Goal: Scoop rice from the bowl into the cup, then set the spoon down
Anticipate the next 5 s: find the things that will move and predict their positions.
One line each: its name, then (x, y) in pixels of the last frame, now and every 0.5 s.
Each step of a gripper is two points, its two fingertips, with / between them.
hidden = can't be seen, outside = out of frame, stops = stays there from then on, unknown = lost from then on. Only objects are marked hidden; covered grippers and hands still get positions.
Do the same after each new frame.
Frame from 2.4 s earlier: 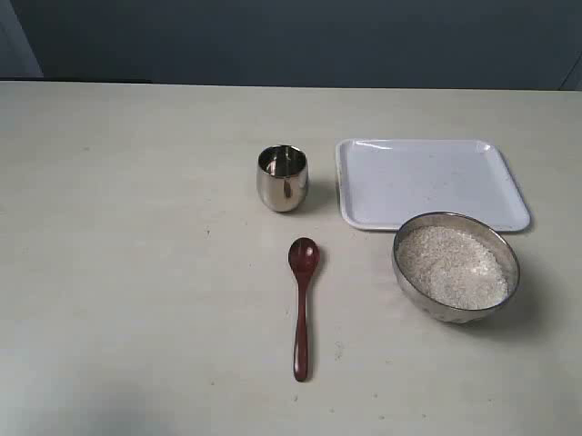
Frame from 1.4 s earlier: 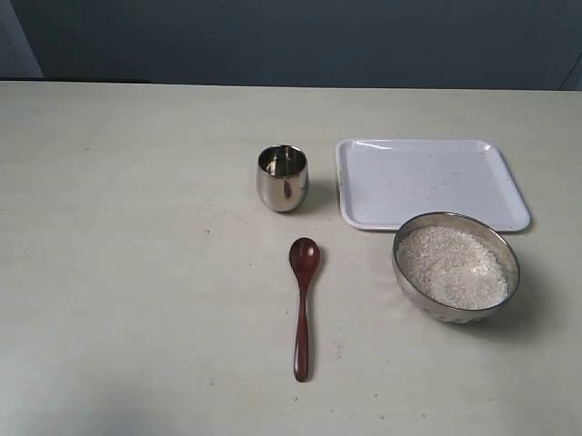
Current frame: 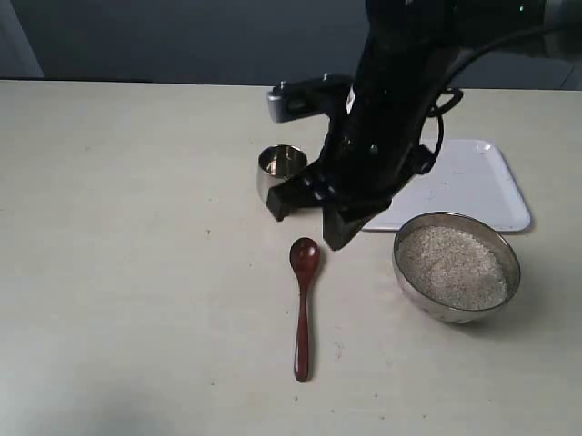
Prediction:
dark red wooden spoon: (303, 303) (303, 303) (302, 308) (301, 320) (309, 310) (361, 218) (460, 169) (540, 181) (547, 215) (538, 250) (520, 265)
robot's right gripper: (329, 245)/(329, 245) (284, 321)/(320, 311) (273, 362)/(309, 354) (284, 365)/(300, 362) (295, 370)/(311, 365) (372, 276)/(386, 265) (513, 210)/(525, 193) outside outside outside (578, 266)/(571, 249)

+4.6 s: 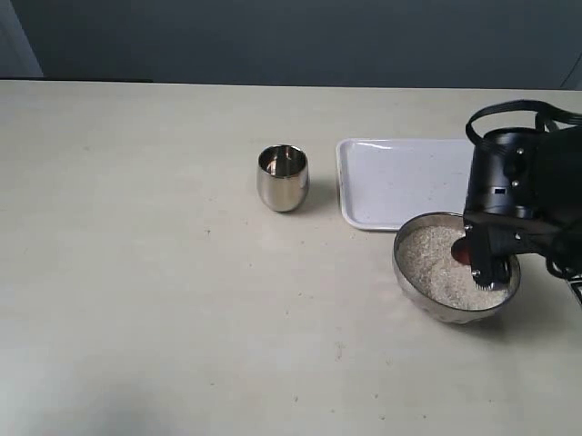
dark red wooden spoon: (537, 257) (516, 267) (502, 272) (492, 274) (486, 276) (489, 276) (497, 275) (502, 277) (494, 290) (493, 286) (489, 275)
robot's right gripper: outside (576, 266)/(569, 249) (556, 275)/(549, 258) (555, 281)/(547, 264) (555, 281)/(547, 264) (560, 285)/(554, 268) (568, 295)/(563, 278) (580, 294)/(575, 277) (572, 311)/(567, 294) (573, 309)/(568, 292) (569, 315)/(568, 298)

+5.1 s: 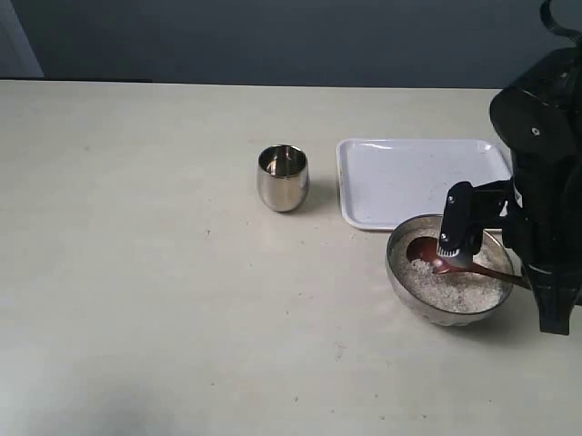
dark red wooden spoon: (488, 272) (506, 251) (494, 243) (487, 233) (485, 254) (475, 272) (465, 276) (461, 280) (458, 284) (459, 285) (451, 287)
steel bowl of rice: (449, 270) (449, 270) (449, 270) (449, 270) (447, 270) (443, 271) (438, 272) (438, 272) (437, 272) (430, 272) (428, 272)
robot's right gripper: (562, 310)/(562, 293) outside (580, 231)/(576, 214) (559, 236)/(554, 219) (549, 261)/(543, 244) (542, 281)/(535, 264) (546, 298)/(541, 281) (534, 309)/(531, 292) (533, 310)/(530, 294) (525, 323)/(523, 307) (516, 336)/(518, 321)

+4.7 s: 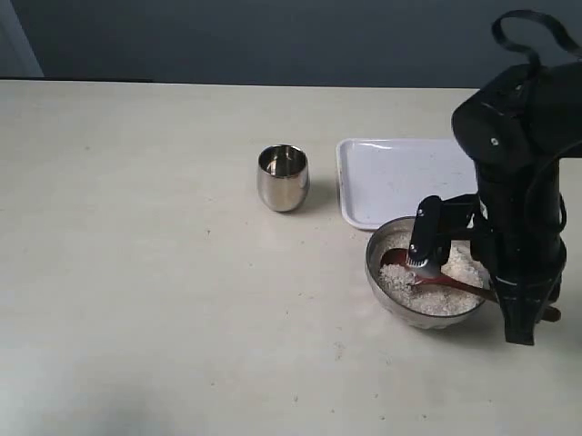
dark red wooden spoon: (459, 285) (447, 288) (441, 263) (436, 239) (416, 211) (393, 188) (366, 178) (342, 181) (327, 170) (315, 169) (320, 183)
robot's right gripper: (530, 324)/(530, 308) (508, 340)/(512, 326) (486, 339)/(494, 330) (470, 321)/(482, 315) (429, 271)/(441, 267) (396, 238)/(408, 237) (371, 219)/(383, 220) (341, 237)/(353, 237) (322, 205)/(335, 205) (314, 216)/(327, 216) (327, 230)/(339, 229)

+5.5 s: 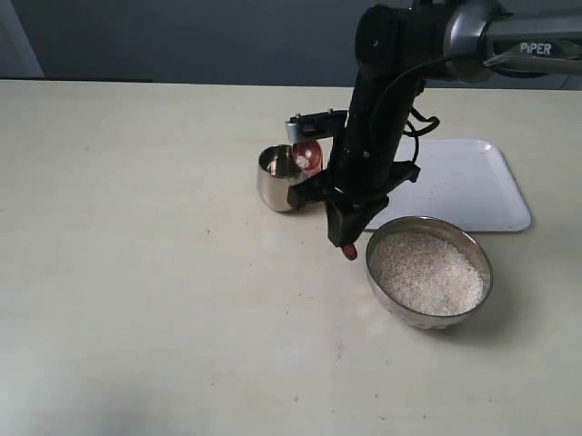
dark red wooden spoon: (326, 196) (325, 188) (326, 190) (329, 183) (322, 180) (382, 135) (449, 108) (456, 160) (469, 191) (467, 195) (467, 195)
robot's right gripper: (332, 244)/(344, 241) (335, 235)/(346, 230) (343, 234)/(354, 228) (344, 226)/(355, 219) (337, 221)/(347, 214) (376, 151)/(388, 148) (442, 157)/(455, 158) (455, 214)/(467, 216) (464, 228)/(477, 230) (462, 214)/(483, 216) (547, 19)/(547, 19)

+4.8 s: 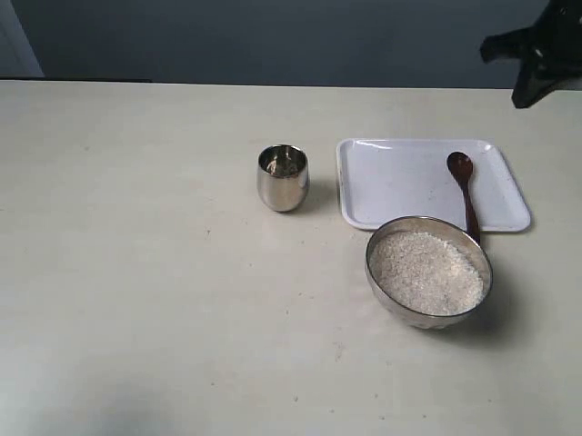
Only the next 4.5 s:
robot's right gripper: (515, 105)/(517, 105) outside outside outside outside outside stops

